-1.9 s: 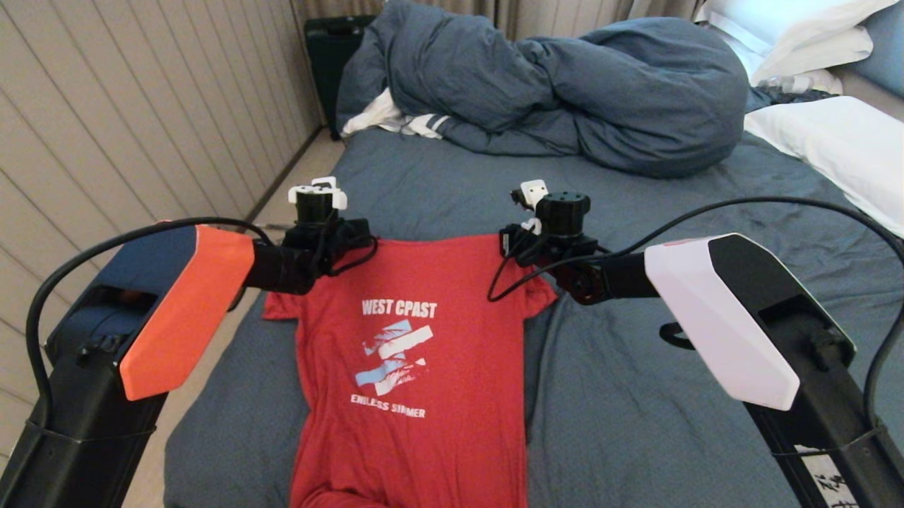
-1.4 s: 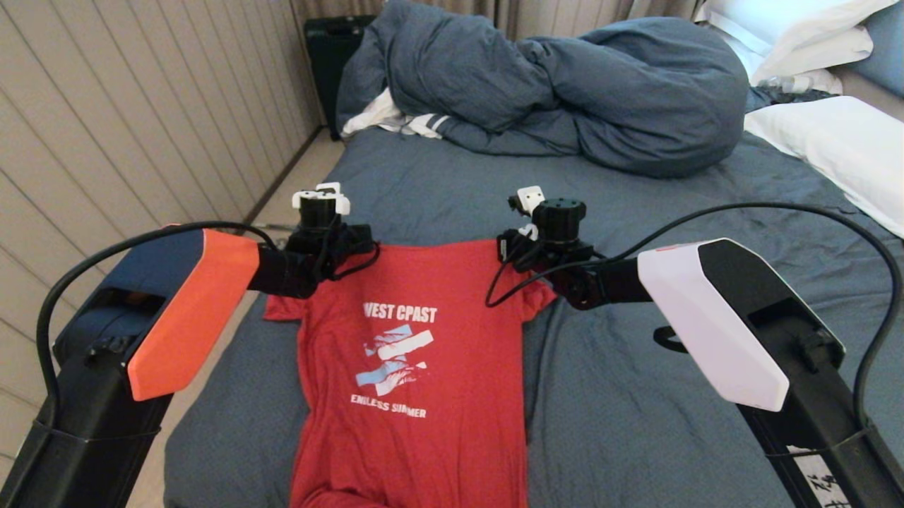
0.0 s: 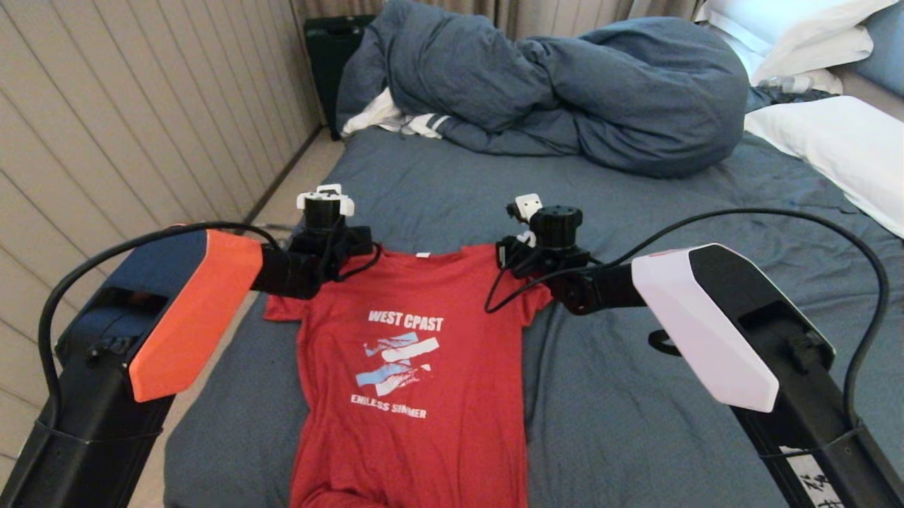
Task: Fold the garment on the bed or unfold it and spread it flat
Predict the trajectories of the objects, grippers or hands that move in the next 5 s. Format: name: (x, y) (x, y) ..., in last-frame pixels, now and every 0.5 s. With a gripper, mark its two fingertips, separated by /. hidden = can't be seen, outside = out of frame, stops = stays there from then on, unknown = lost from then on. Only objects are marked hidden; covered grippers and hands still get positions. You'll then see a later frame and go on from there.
robot's left gripper: (334, 232)/(363, 229) (299, 247)/(343, 237) (275, 277)/(326, 259) (309, 285)/(310, 285) (316, 291)/(317, 290) (318, 296)/(319, 295) (320, 301)/(321, 300) stops
robot's right gripper: (503, 236)/(505, 235) (495, 240)/(512, 236) (498, 229)/(532, 224) (553, 251)/(554, 251) (538, 276)/(549, 275) (523, 286)/(558, 285) (526, 291)/(571, 290) (526, 294)/(573, 293) (545, 295)/(547, 295) (545, 291)/(547, 291) (526, 290)/(549, 289)

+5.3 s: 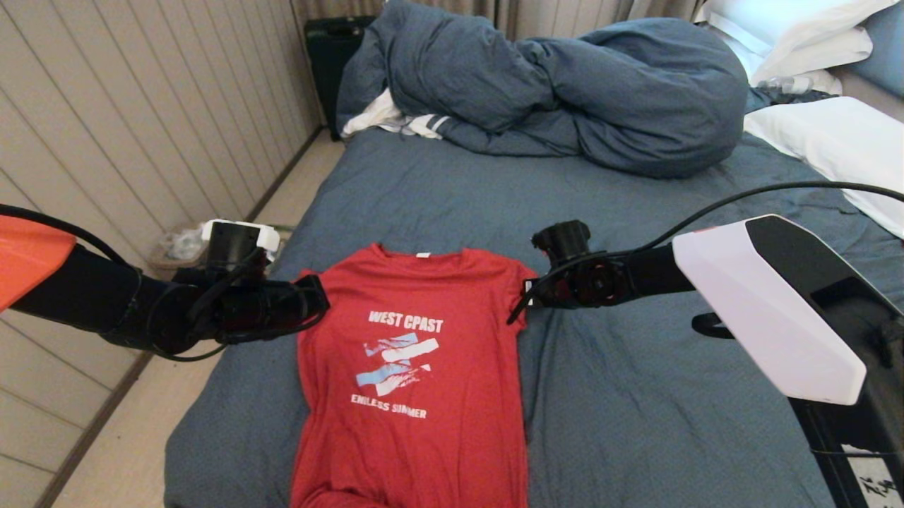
robot's left gripper: (324, 305)/(324, 305) (325, 307)/(325, 307) (325, 309)/(326, 308) (325, 309)/(326, 309) (325, 310)/(326, 309) (327, 312)/(327, 311) (314, 288)/(315, 288) (222, 350)/(223, 350) (242, 459)/(244, 459) (284, 483)/(285, 483) (309, 476)/(310, 476)
robot's right gripper: (521, 295)/(555, 292) (526, 296)/(548, 295) (543, 284)/(544, 284) (578, 266)/(580, 267) (587, 275)/(590, 275) (571, 268)/(604, 269) (596, 232)/(615, 233) (630, 270)/(633, 270) (615, 278)/(617, 279) (671, 276)/(674, 276) (664, 277)/(667, 277)

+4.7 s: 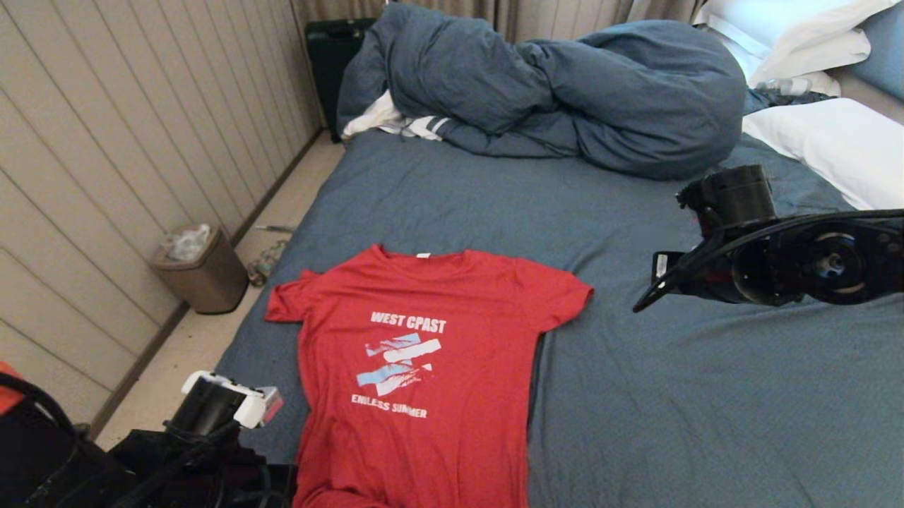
robot's left gripper: (293, 484)/(294, 484) (331, 477)/(333, 478) (342, 473)/(343, 473) outside outside (298, 470)/(300, 470) (274, 362)/(276, 362) (235, 248)/(236, 248) (118, 270)/(120, 270) outside outside
robot's right gripper: (672, 276)/(674, 276) (658, 268)/(661, 269) (652, 266)/(655, 266) (650, 262)/(652, 262) (651, 261)/(654, 261) (652, 263)/(654, 263) (656, 261)/(658, 261) (667, 228)/(669, 228) (775, 256)/(779, 256) outside outside

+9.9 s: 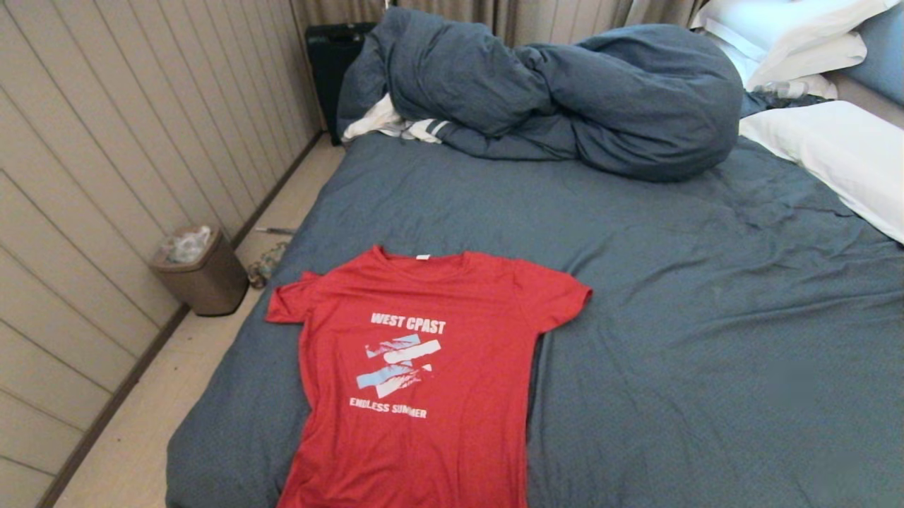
robot's left gripper: outside outside (62, 294)/(63, 293) (261, 275)/(262, 275) (297, 296)/(298, 295) (307, 313)/(308, 313) (318, 325)/(319, 325) (321, 329)/(322, 329) stops
robot's right gripper: outside outside (869, 325)/(871, 325) (665, 248)/(667, 249) (608, 270)/(632, 276) (563, 268)/(602, 278) (556, 285)/(599, 292) (572, 294)/(574, 294) (553, 270)/(555, 270) (503, 284)/(505, 284) (483, 292)/(485, 292)

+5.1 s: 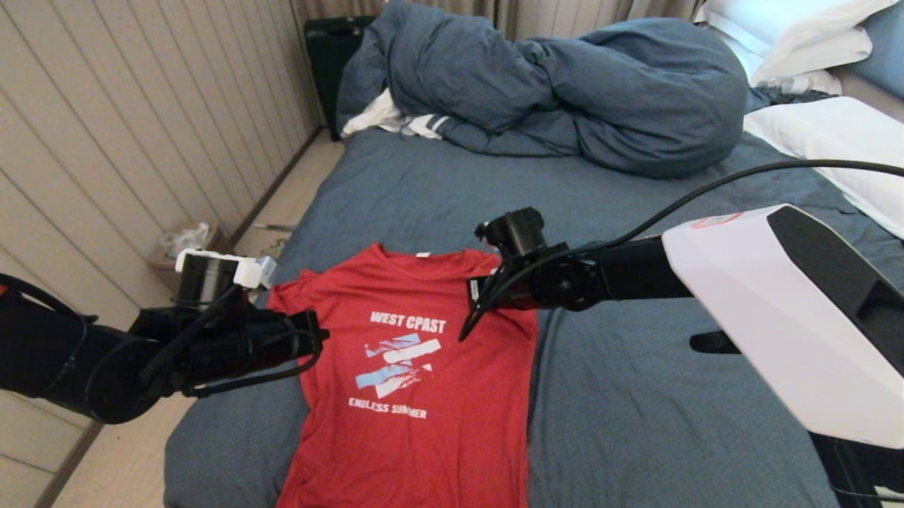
robot's left gripper: (323, 333)/(324, 333) (325, 336)/(326, 336) (329, 340)/(330, 340) (332, 346)/(333, 345) (335, 350)/(336, 349) (335, 351)/(336, 351) (317, 320)/(318, 320) (250, 275)/(259, 270) (259, 304)/(291, 288) (270, 304)/(287, 296) (274, 298)/(275, 298)
robot's right gripper: (477, 292)/(479, 292) (466, 294)/(492, 290) (487, 273)/(503, 271) (494, 289)/(495, 289) (487, 319)/(488, 318) (457, 346)/(458, 345) (497, 293)/(499, 293) (591, 245)/(593, 245) stops

